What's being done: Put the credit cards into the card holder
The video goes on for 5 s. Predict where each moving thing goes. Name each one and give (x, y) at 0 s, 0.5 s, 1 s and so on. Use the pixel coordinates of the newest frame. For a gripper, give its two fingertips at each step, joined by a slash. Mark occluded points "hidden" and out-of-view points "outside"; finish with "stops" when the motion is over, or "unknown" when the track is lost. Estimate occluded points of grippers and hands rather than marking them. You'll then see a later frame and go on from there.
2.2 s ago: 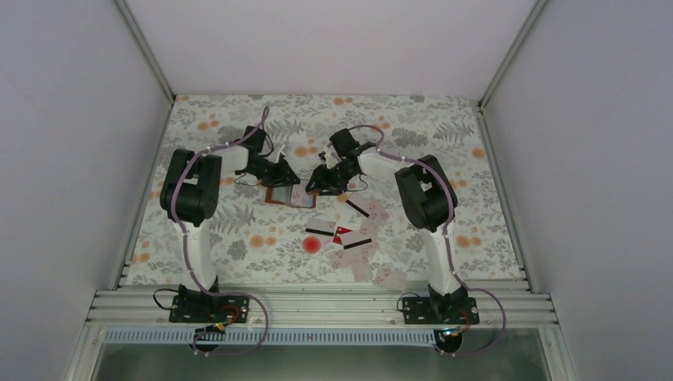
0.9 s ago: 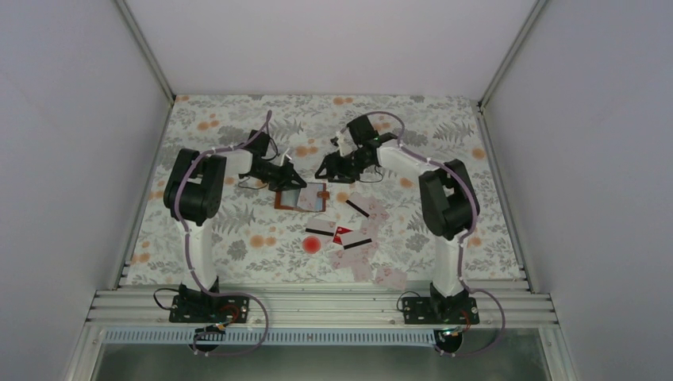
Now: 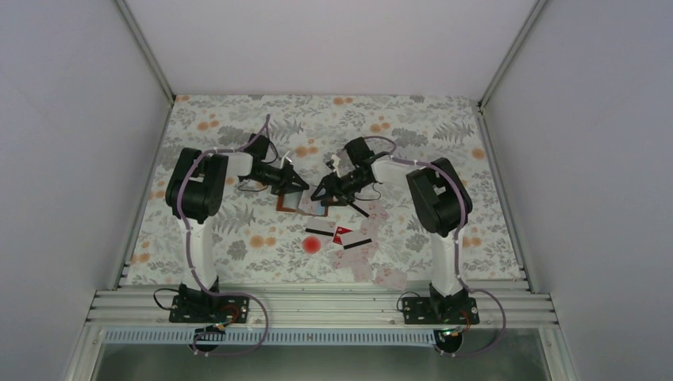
brown card holder with clear sleeves: (303, 202) (303, 201) (303, 200) (303, 198) (302, 195) (304, 193) (304, 193) stops
pale pink floral card: (310, 201) (309, 200) (309, 198) (310, 196) (310, 193) (311, 191) stops
robot's left gripper: (308, 187)/(308, 187) (308, 186)/(308, 186) (308, 185)/(308, 185) (309, 183)/(309, 183) (308, 181)/(308, 181) (309, 178)/(309, 178) stops
robot's right gripper: (312, 199)/(321, 204) (310, 199)/(319, 204) (313, 199)/(320, 205) (316, 196)/(322, 201) (316, 193)/(321, 198) (316, 195)/(321, 200) (315, 193)/(321, 198) (315, 193)/(321, 198) (315, 191)/(318, 193) stops

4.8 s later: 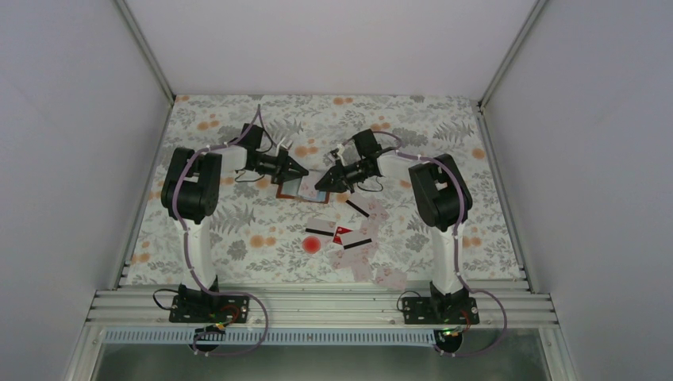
robot's left gripper: (308, 174)/(308, 174) (305, 181)/(309, 177) (299, 185)/(306, 179) (300, 188)/(305, 185) (296, 186)/(300, 183) (287, 174)/(295, 170) (288, 172)/(295, 168) (290, 168)/(297, 165) (291, 164)/(298, 161) (293, 160)/(302, 158) (302, 158)/(310, 157)
robot's right gripper: (315, 188)/(316, 189) (317, 190)/(317, 191) (318, 193)/(319, 193) (309, 189)/(313, 191) (300, 194)/(304, 197) (296, 192)/(301, 197) (293, 191)/(300, 196) (296, 192)/(302, 195) (301, 193)/(308, 196) (304, 190)/(311, 193) (305, 188)/(312, 191)

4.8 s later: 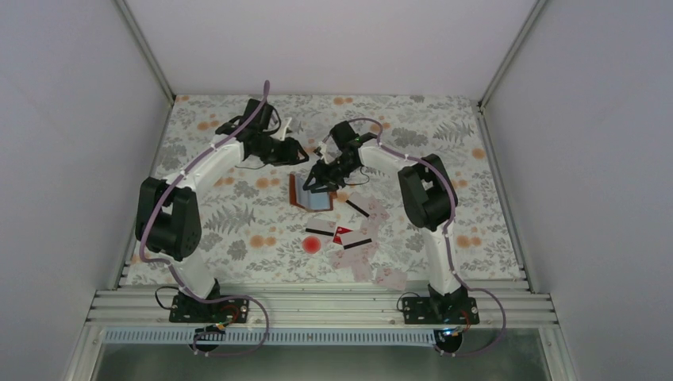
robot's left gripper: (299, 159)/(308, 159) (307, 164)/(316, 164) (309, 175)/(318, 175) (308, 177)/(316, 177) (306, 182)/(315, 182) (305, 186)/(313, 186) (305, 185)/(313, 185) (305, 185)/(313, 185) (305, 185)/(313, 185) (306, 185)/(314, 185) (311, 178)/(319, 178)
robot's right gripper: (305, 188)/(312, 191) (312, 187)/(319, 189) (344, 187)/(365, 183) (343, 204)/(361, 188) (346, 212)/(360, 193) (351, 210)/(364, 193) (352, 210)/(365, 194) (351, 211)/(363, 196) (353, 208)/(363, 197) (352, 208)/(363, 197) (345, 197)/(357, 187)

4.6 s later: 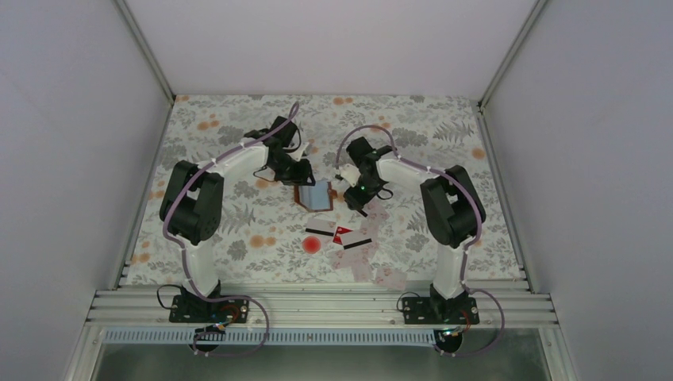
pale card with black stripe: (360, 204) (347, 196) (334, 189) (328, 191) (325, 192) (322, 190) (318, 189) (312, 187) (307, 186) (303, 186) (301, 181)
robot's left gripper: (306, 184)/(314, 184) (312, 177)/(320, 177) (307, 184)/(315, 183) (302, 184)/(309, 182) (306, 179)/(312, 177) (305, 180)/(311, 178) (306, 181)/(309, 180) (304, 179)/(304, 179) (297, 179)/(298, 179) (294, 180)/(294, 180) (291, 175)/(291, 175)
robot's right gripper: (351, 207)/(362, 196) (341, 193)/(352, 184) (323, 188)/(335, 180) (317, 190)/(328, 184) (314, 195)/(325, 189) (310, 190)/(321, 184) (308, 188)/(319, 182) (305, 188)/(320, 181) (315, 186)/(325, 182) (307, 191)/(317, 188) (307, 197)/(313, 195)

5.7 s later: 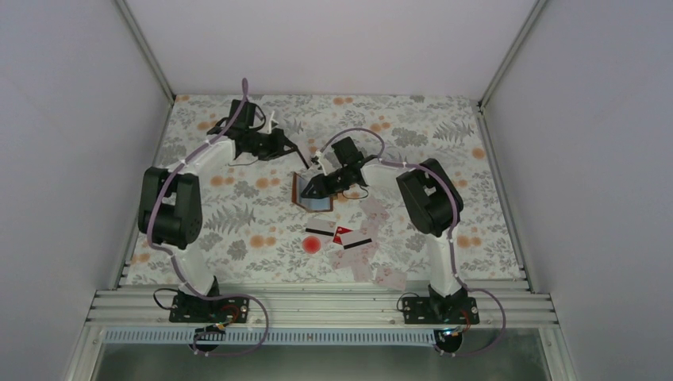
pale card with black stripe: (306, 155) (314, 158) (315, 168) (314, 171) (313, 174) (312, 176) (320, 183) (329, 189) stops
robot's left gripper: (296, 149)/(296, 149) (315, 160)/(315, 160) (318, 173)/(318, 173) (313, 168)/(313, 168) (315, 174)/(315, 174) (316, 177)/(316, 177) (318, 188)/(318, 188) (321, 185)/(321, 184) stops
robot's right gripper: (302, 196)/(308, 195) (302, 198)/(308, 197) (301, 197)/(307, 195) (297, 193)/(305, 191) (297, 194)/(306, 193) (298, 197)/(307, 195) (300, 198)/(310, 196) (323, 175)/(334, 173) (336, 182)/(344, 180) (336, 185)/(342, 185) (335, 186)/(338, 187)

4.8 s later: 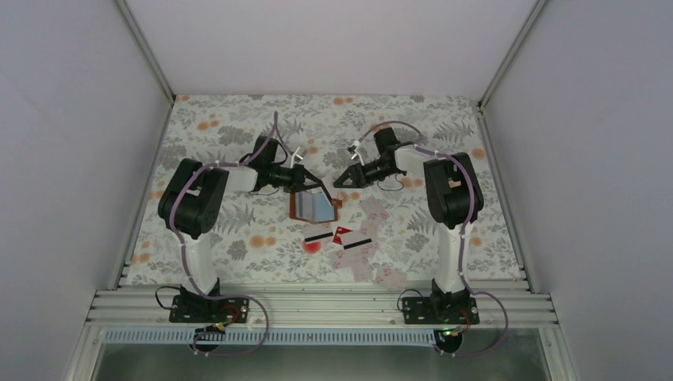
pale card with black stripe: (330, 192) (330, 191) (328, 189) (319, 189) (310, 190) (307, 190) (305, 191) (306, 195) (307, 198) (309, 202) (311, 205)
robot's left gripper: (322, 184)/(322, 184) (321, 183)/(322, 183) (318, 182)/(318, 182) (310, 177)/(310, 177) (302, 182)/(302, 182) (297, 184)/(297, 184) (296, 181)/(296, 181) (297, 189)/(297, 189) (299, 191)/(299, 190) (301, 194)/(302, 194) (303, 198)/(303, 198)
robot's right gripper: (335, 185)/(339, 186) (339, 185)/(344, 185) (333, 208)/(339, 207) (324, 215)/(329, 214) stops

